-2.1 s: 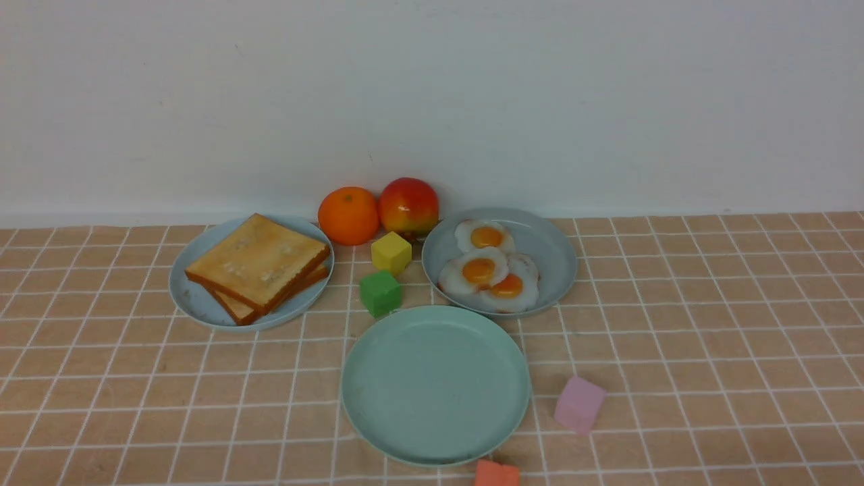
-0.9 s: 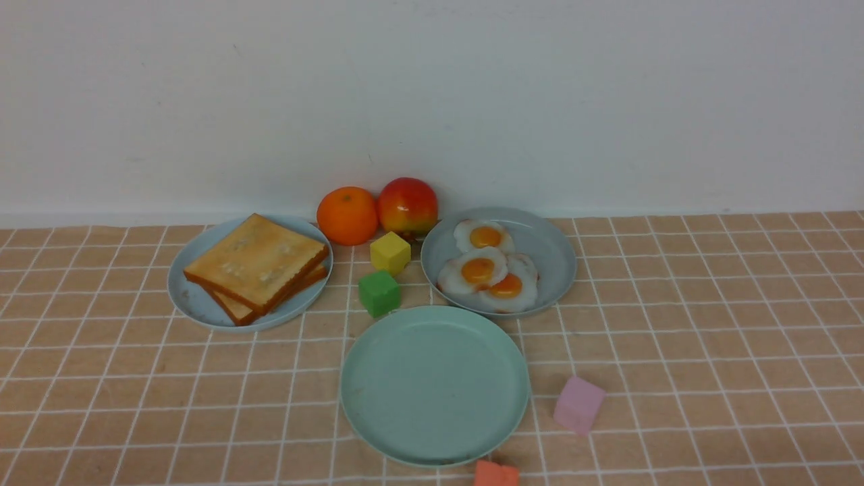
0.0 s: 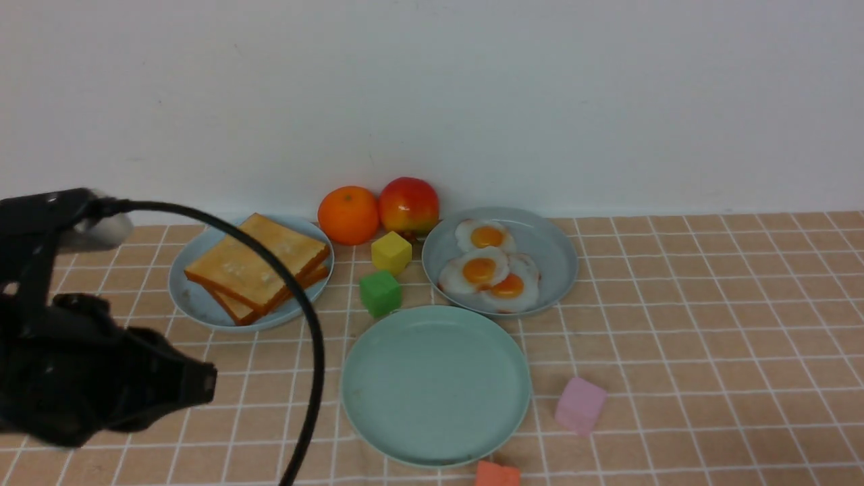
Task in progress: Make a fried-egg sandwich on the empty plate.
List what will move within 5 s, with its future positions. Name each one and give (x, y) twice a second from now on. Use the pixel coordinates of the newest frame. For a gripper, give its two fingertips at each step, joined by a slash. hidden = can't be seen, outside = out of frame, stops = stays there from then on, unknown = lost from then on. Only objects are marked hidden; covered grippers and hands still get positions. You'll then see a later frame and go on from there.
toast slice: (258, 261) (258, 261) (258, 261) (256, 261) (255, 262) (371, 283) (431, 353) (436, 380) stops
robot's left gripper: (202, 388)/(202, 388) (280, 282)/(280, 282) (255, 257)/(284, 275) (257, 279)/(291, 302) (266, 280)/(279, 289) (392, 327)/(403, 339) (430, 380)/(439, 393) (431, 393)/(457, 423) (436, 300)/(436, 300) (228, 359)/(228, 359) (199, 384)/(199, 384)
robot's right gripper: outside outside outside outside outside outside outside outside (751, 330)/(779, 326) (574, 280)/(595, 284) (506, 245)/(532, 250)

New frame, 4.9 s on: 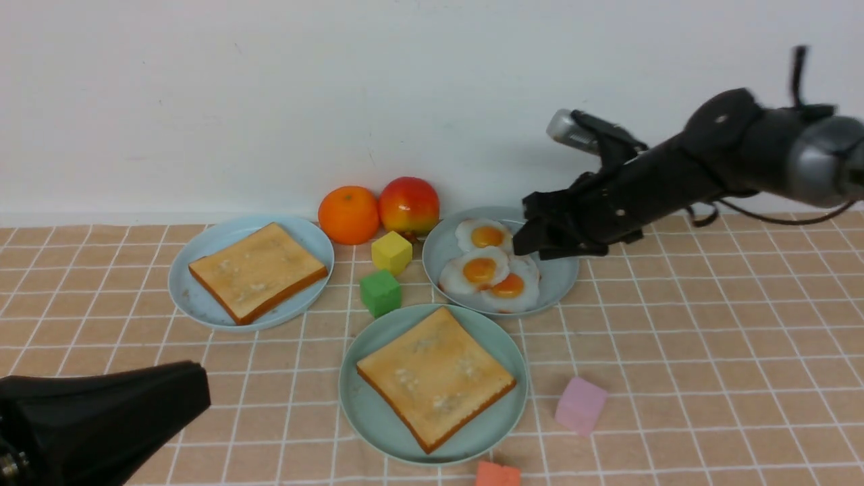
toast slice: (259, 273) (259, 273) (259, 273) (256, 274) (255, 274) (255, 274) (255, 274) (255, 274) (255, 274) (264, 260) (276, 242)
fried egg: (474, 271) (474, 271) (470, 271) (463, 271) (472, 263) (428, 375) (427, 371) (429, 374) stops
robot's left gripper: (199, 385)/(199, 385) (199, 383)/(199, 383) (199, 382)/(199, 382) (199, 382)/(199, 382) (196, 394)/(196, 394) (180, 422)/(181, 422) (178, 428)/(178, 429) (269, 436)/(270, 436) (258, 290)/(258, 290) (230, 288)/(257, 305) (240, 300)/(259, 315)
robot's right gripper: (516, 245)/(539, 250) (485, 245)/(510, 253) (480, 244)/(503, 253) (485, 253)/(490, 255) (505, 209)/(511, 210) (440, 332)/(446, 333) (445, 332)/(470, 336) (648, 272)/(651, 272) (820, 301)/(821, 300) (856, 373)/(858, 373) (851, 377)/(854, 375)

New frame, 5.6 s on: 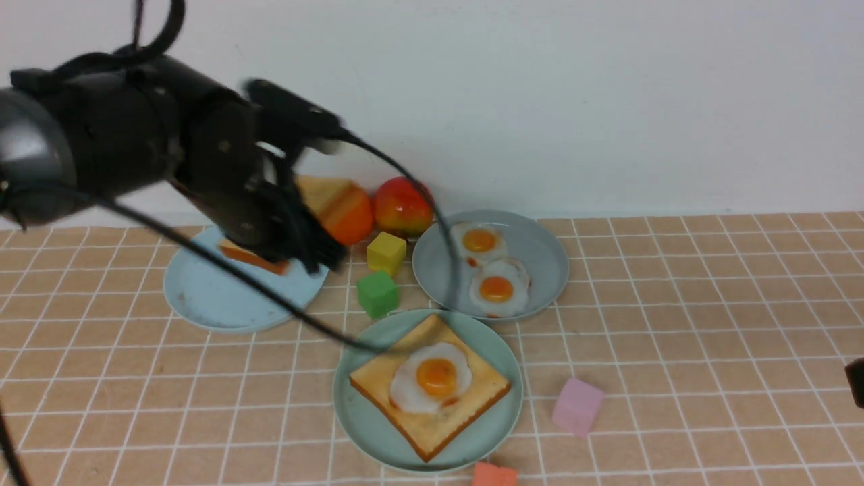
toast slice: (290, 220) (412, 328) (430, 355) (425, 359) (422, 362) stops
robot's left gripper: (292, 247)/(297, 251) (429, 379)/(434, 384) (427, 396)/(432, 402) (404, 365)/(408, 370) (414, 394)/(418, 399) (412, 395)/(429, 413) (416, 358)/(441, 380) (319, 276)/(319, 276) (214, 450)/(214, 450) outside outside
robot's right gripper: (857, 381)/(861, 379) outside outside outside outside outside outside outside outside outside outside

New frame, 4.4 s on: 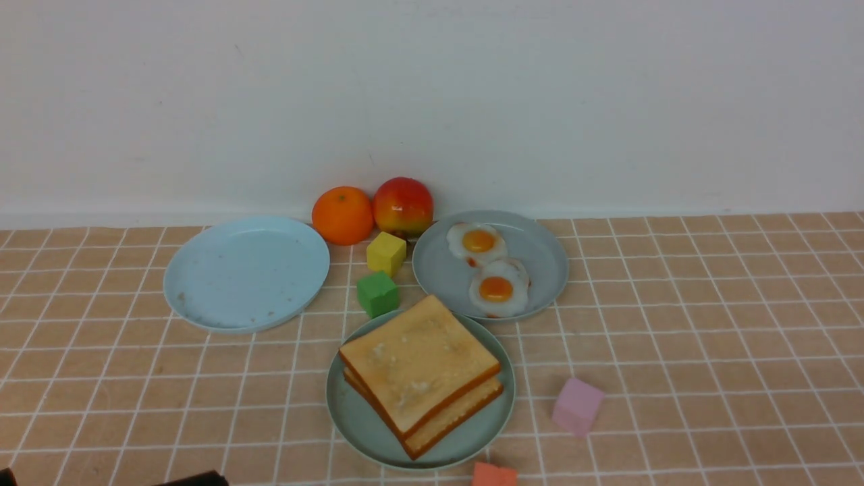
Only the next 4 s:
robot's left gripper: outside outside outside outside outside (184, 484)/outside outside outside outside

